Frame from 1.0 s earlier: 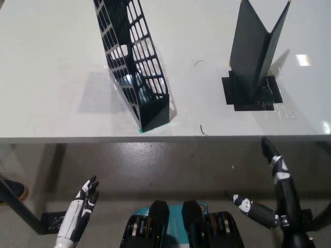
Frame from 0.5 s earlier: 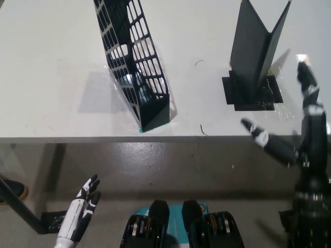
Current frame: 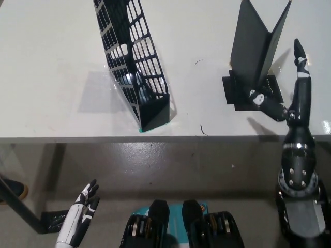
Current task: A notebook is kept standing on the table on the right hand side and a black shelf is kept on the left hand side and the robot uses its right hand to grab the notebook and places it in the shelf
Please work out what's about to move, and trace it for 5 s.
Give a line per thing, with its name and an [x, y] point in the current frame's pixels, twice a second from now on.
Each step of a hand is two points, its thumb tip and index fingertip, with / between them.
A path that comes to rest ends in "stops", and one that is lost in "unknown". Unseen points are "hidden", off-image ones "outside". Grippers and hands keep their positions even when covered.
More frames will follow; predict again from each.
black notebook: [257, 50] [257, 50] [252, 53] [244, 43] [237, 14] [215, 0] [148, 0] [132, 1] [132, 3] hidden [155, 0]
left robot hand: [98, 197]/[95, 179] [98, 200]/[95, 183] [98, 202]/[95, 184] [97, 202]/[94, 184] [97, 202]/[94, 184] [97, 203]/[95, 184] [97, 203]/[95, 184] [97, 203]/[95, 184] [97, 204]/[95, 185] [98, 207]/[95, 187] [99, 208]/[96, 188]
right robot hand: [244, 89]/[296, 39] [241, 58]/[288, 19] [262, 44]/[288, 31] [265, 27]/[282, 25] [260, 1]/[278, 1] [257, 0]/[274, 0] outside [141, 0]/[164, 0] [141, 0]/[164, 0] outside outside

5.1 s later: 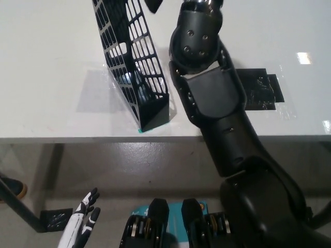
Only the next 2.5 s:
black notebook: [155, 0] [145, 10] [139, 50] [135, 61] stops
right robot hand: outside [154, 0]/[177, 0] [133, 2]/[170, 0] [127, 1]/[171, 0] [169, 0]/[223, 0] [235, 71]/[298, 40]

